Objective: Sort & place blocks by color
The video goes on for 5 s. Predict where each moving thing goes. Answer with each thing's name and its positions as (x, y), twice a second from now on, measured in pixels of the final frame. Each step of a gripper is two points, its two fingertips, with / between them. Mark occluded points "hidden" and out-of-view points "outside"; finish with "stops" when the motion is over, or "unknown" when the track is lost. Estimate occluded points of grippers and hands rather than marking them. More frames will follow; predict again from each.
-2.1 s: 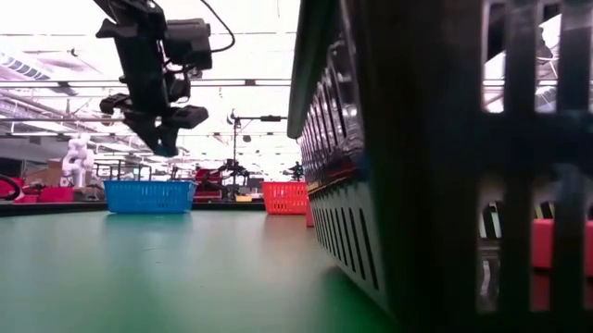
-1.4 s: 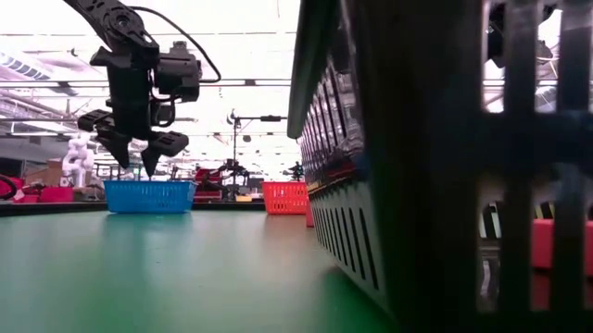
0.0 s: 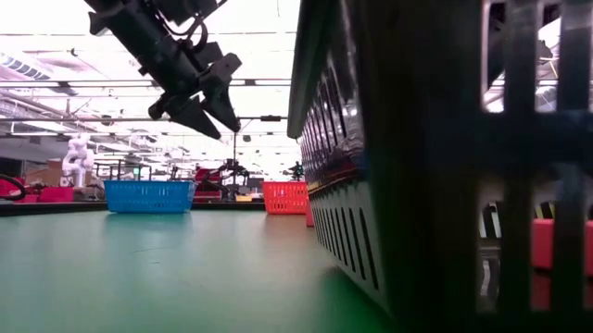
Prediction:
robot's left gripper: (221, 137)/(238, 130) (222, 135)/(239, 127) (222, 133)/(239, 125) (216, 137)/(233, 131) (196, 150)/(212, 146) (178, 149)/(192, 139) (88, 143)/(93, 110) outside outside outside outside
robot's right gripper: (372, 177)/(371, 181) (345, 209)/(342, 207) (343, 219)/(343, 218) (341, 138)/(339, 147) outside outside outside outside outside stops

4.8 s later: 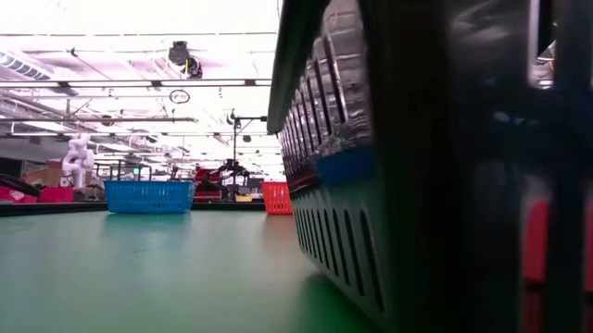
red block: hidden hidden hidden hidden (172, 8) (239, 9) (284, 9) hidden hidden hidden hidden
robot's left gripper: outside outside outside outside outside outside (287, 21)/(289, 11) (290, 66)/(292, 63) (294, 77)/(296, 74) (288, 80)/(300, 50) (285, 86)/(298, 60)
robot's right gripper: outside/(439, 2) outside/(439, 2) outside/(439, 2) outside/(439, 2) outside/(368, 42) outside/(323, 8) outside/(302, 48) (290, 35)/(293, 80) (284, 70)/(288, 96) (305, 92)/(312, 115) outside

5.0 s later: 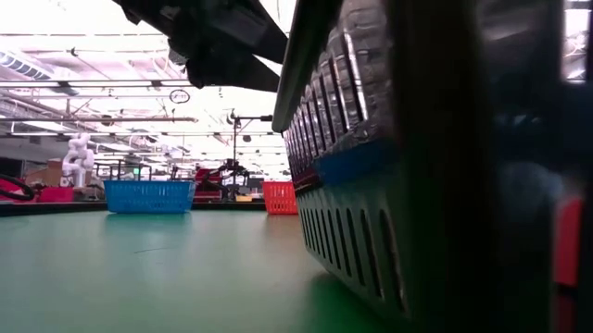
flat blue block: hidden hidden hidden hidden hidden hidden hidden hidden hidden (225, 134) (160, 153)
robot's left gripper: (286, 87)/(299, 63) (297, 103)/(311, 84) (302, 138)/(312, 126) (318, 173)/(312, 183) (331, 166)/(321, 170) (337, 161)/(329, 162) (342, 197)/(331, 203) (336, 229)/(330, 234) (330, 190)/(331, 187) (223, 137)/(227, 135) (154, 154)/(164, 152)
robot's right gripper: outside outside outside/(474, 6) outside/(459, 1) outside/(460, 0) outside/(460, 1) outside/(460, 0) outside stops

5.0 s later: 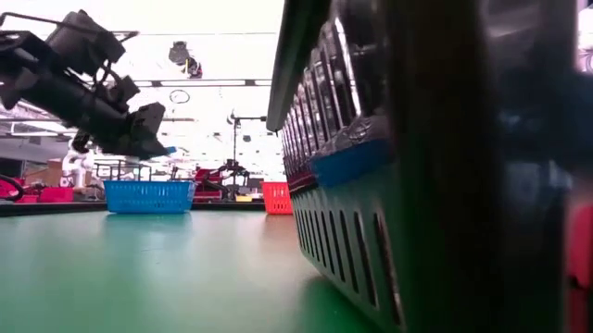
flat blue block: (161, 152) (148, 165) hidden hidden hidden hidden hidden hidden hidden hidden hidden
robot's left gripper: (156, 153)/(166, 151) (147, 166)/(158, 163) (152, 163)/(165, 159) (203, 107)/(203, 94) (186, 84)/(181, 66) (183, 73)/(178, 53) stops
robot's right gripper: outside outside outside outside outside outside outside (359, 82)/(369, 102) (501, 161)/(503, 158) (544, 201)/(531, 191) (526, 210)/(518, 201)

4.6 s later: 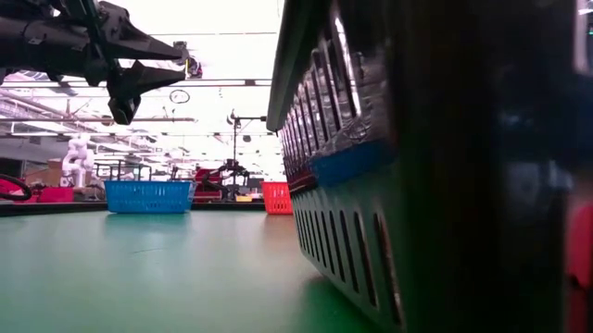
robot's left gripper: (185, 74)/(182, 54) (185, 74)/(182, 55) (185, 74)/(182, 55) (185, 74)/(182, 55) (186, 77)/(183, 59) (247, 58)/(246, 39) (284, 58)/(296, 21) (285, 55)/(296, 21) (289, 41)/(294, 22) (289, 40)/(294, 24) (290, 71)/(296, 58)
robot's right gripper: (551, 206)/(537, 196) (517, 217)/(510, 210) (514, 220)/(515, 218) (468, 205)/(473, 204) (350, 99)/(354, 107) (322, 56)/(324, 69) (292, 45)/(292, 58) outside/(276, 8) outside/(275, 14) outside/(274, 31) (341, 70)/(353, 105)

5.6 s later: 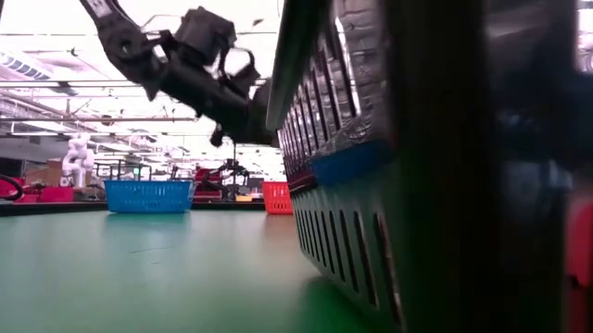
robot's left gripper: (281, 142)/(289, 137) (289, 159)/(296, 158) (278, 164)/(291, 162) (308, 126)/(317, 115) (312, 34)/(316, 14) (312, 21)/outside (307, 42)/(308, 18) (327, 45)/(330, 23) (340, 31)/(346, 8) (341, 18)/outside (343, 23)/(346, 5)
robot's right gripper: (426, 121)/(433, 150) (485, 149)/(475, 167) (492, 151)/(482, 168) (561, 174)/(524, 180) (577, 236)/(538, 229) (564, 245)/(543, 239) (533, 231)/(530, 233) (400, 39)/(395, 55) (367, 4)/(364, 19) outside/(309, 6) outside/(305, 15)

